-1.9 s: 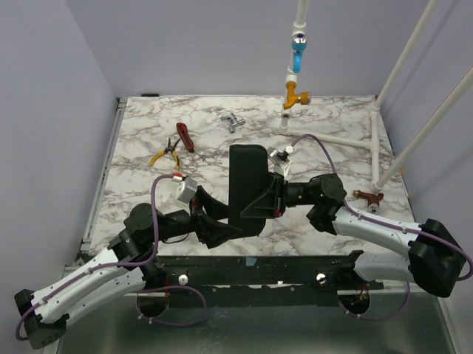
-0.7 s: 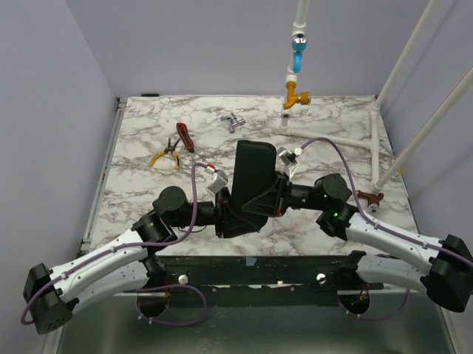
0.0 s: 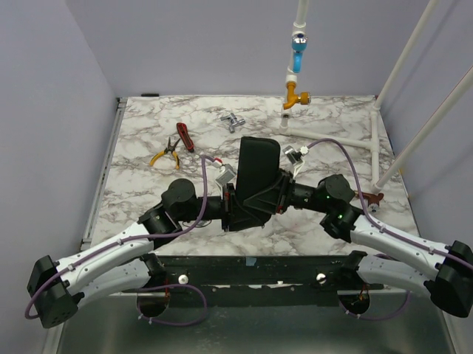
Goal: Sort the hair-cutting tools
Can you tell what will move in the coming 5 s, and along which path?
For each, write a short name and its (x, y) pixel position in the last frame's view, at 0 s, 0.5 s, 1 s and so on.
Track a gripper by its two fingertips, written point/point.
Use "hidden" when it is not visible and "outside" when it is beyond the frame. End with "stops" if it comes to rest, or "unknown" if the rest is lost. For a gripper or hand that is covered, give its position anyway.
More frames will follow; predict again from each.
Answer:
black zippered tool case: (256, 182) (259, 181) (259, 181) (260, 181) (262, 182) (263, 187) (265, 188) (263, 189) (254, 188) (215, 129) (218, 120)
robot's left gripper: (262, 220)/(263, 223) (262, 218)/(263, 220) (260, 216)/(264, 219) (261, 218)/(267, 224) (247, 205)/(256, 220) (252, 215)/(255, 224) (256, 220)/(256, 222) (260, 225)/(260, 226) (252, 220)/(252, 222) (229, 165)/(231, 166) (229, 153)/(230, 153)
robot's right gripper: (243, 201)/(243, 198) (243, 192)/(246, 189) (241, 190)/(245, 190) (245, 193)/(245, 193) (247, 192)/(248, 192) (249, 199)/(248, 197) (250, 201)/(249, 199) (248, 202)/(247, 201) (251, 197)/(252, 189) (262, 183)/(271, 175) (255, 174)/(272, 164)

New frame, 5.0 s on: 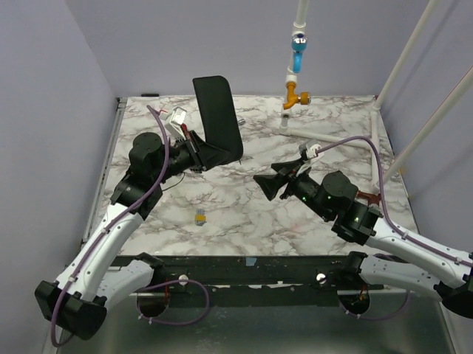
black zippered tool case: (218, 120) (228, 133) (230, 132) (229, 134) (227, 135) (227, 137) (228, 140) (228, 144) (232, 155) (233, 161) (234, 167)
robot's left gripper: (229, 153)/(231, 153) (234, 162)/(235, 162) (234, 163)/(235, 163) (233, 164)/(234, 164) (233, 164)/(234, 164) (233, 167)/(234, 167) (233, 168)/(234, 168) (231, 174)/(233, 174) (233, 187)/(234, 188) (235, 200)/(236, 200) (236, 204)/(236, 204)
robot's right gripper: (255, 174)/(271, 164) (246, 180)/(261, 170) (245, 183)/(258, 173) (241, 182)/(251, 173) (242, 178)/(249, 172) (241, 177)/(248, 172) (244, 173)/(245, 173) (251, 170)/(251, 170) (254, 166)/(254, 165) (262, 151)/(262, 151) (262, 144)/(263, 143)

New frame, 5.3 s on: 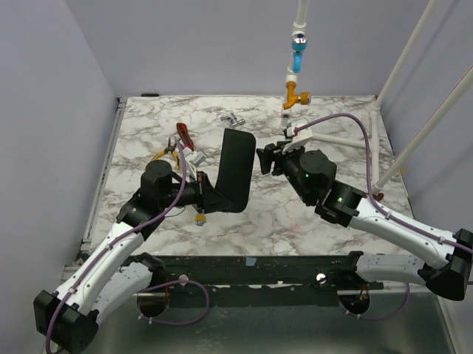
black zippered tool case: (234, 170) (225, 154) (232, 162) (243, 166) (251, 171) (254, 170) (252, 159) (250, 148) (251, 142) stops
robot's left gripper: (232, 203)/(234, 203) (228, 188)/(229, 189) (231, 196)/(231, 197) (238, 201)/(238, 202) (244, 205)/(244, 206) (232, 188)/(238, 203) (217, 175)/(226, 185) (234, 158)/(239, 168) (244, 158)/(251, 173) (247, 146)/(253, 157) (248, 146)/(249, 147)
robot's right gripper: (256, 149)/(276, 142) (254, 157)/(268, 151) (256, 158)/(254, 149) (249, 152)/(251, 144) (250, 153)/(249, 151) (252, 144)/(253, 143) (260, 119)/(259, 119) (264, 128)/(263, 129) (277, 125)/(275, 125) (273, 127)/(271, 127) (274, 129)/(273, 130)

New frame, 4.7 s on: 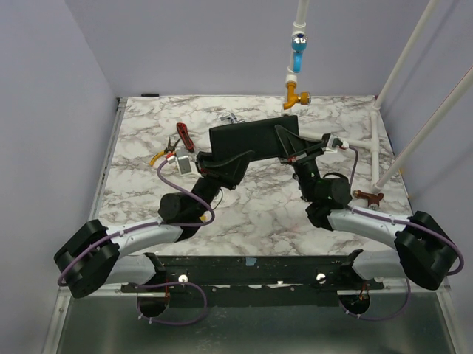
black zippered tool case: (254, 139) (248, 142) (244, 159) (242, 167) (246, 164) (250, 156) (240, 147) (226, 138) (217, 131) (220, 134) (220, 134)
robot's left gripper: (250, 146)/(252, 149) (239, 146)/(239, 148) (235, 162)/(235, 163) (233, 164)/(229, 169) (236, 168)/(233, 175) (247, 164)/(246, 170) (254, 162)/(254, 163) (235, 149)/(236, 151) (222, 136)/(224, 137) (226, 137)/(228, 138) (226, 136)/(228, 138)
robot's right gripper: (274, 127)/(272, 127) (268, 143)/(266, 142) (261, 169)/(260, 162) (257, 172)/(257, 171) (265, 170)/(265, 169) (268, 165)/(268, 164) (264, 167)/(265, 165) (268, 170)/(277, 158) (255, 177)/(265, 167) (241, 174)/(249, 166) (242, 165)/(249, 158)

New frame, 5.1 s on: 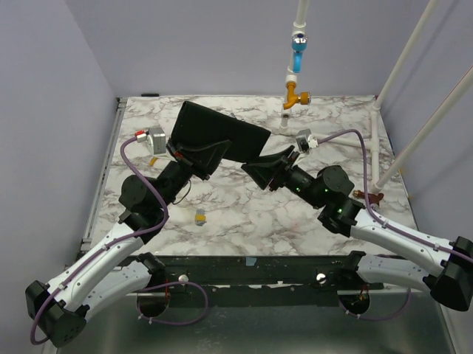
black zippered tool case: (220, 133) (218, 133) (218, 138) (214, 145) (212, 152) (210, 159) (212, 161) (214, 156) (216, 154) (214, 152) (212, 139)
robot's left gripper: (226, 137)/(228, 139) (226, 137)/(228, 139) (225, 142)/(228, 144) (221, 149)/(223, 151) (218, 155)/(219, 157) (222, 164)/(223, 167) (221, 165)/(221, 168) (221, 160)/(221, 163) (225, 158)/(225, 161) (220, 157)/(221, 160) (220, 142)/(222, 144)
robot's right gripper: (243, 164)/(248, 158) (245, 162)/(245, 162) (252, 164)/(252, 164) (273, 150)/(273, 150) (259, 169)/(268, 160) (252, 172)/(257, 164) (262, 174)/(266, 165) (262, 179)/(265, 169) (252, 180)/(255, 171) (250, 188)/(254, 180) (241, 181)/(247, 173)

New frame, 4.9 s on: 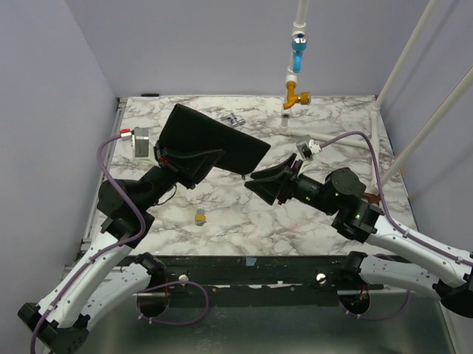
black zippered tool case: (212, 140) (214, 133) (213, 133) (213, 132) (214, 136) (211, 141) (208, 147) (209, 150) stops
robot's left gripper: (220, 144)/(221, 147) (221, 139)/(223, 140) (222, 139)/(224, 140) (221, 138)/(223, 139) (221, 141)/(223, 143) (220, 145)/(222, 147) (217, 152)/(218, 154) (214, 155)/(215, 158) (218, 157)/(218, 160) (220, 158)/(220, 161) (221, 159)/(222, 162)
robot's right gripper: (246, 183)/(251, 175) (233, 174)/(240, 168) (237, 168)/(242, 164) (238, 167)/(239, 167) (247, 168)/(247, 168) (251, 167)/(252, 167) (264, 160)/(268, 158) (258, 171)/(268, 162) (261, 173)/(268, 164) (250, 177)/(255, 168) (245, 183)/(250, 176)

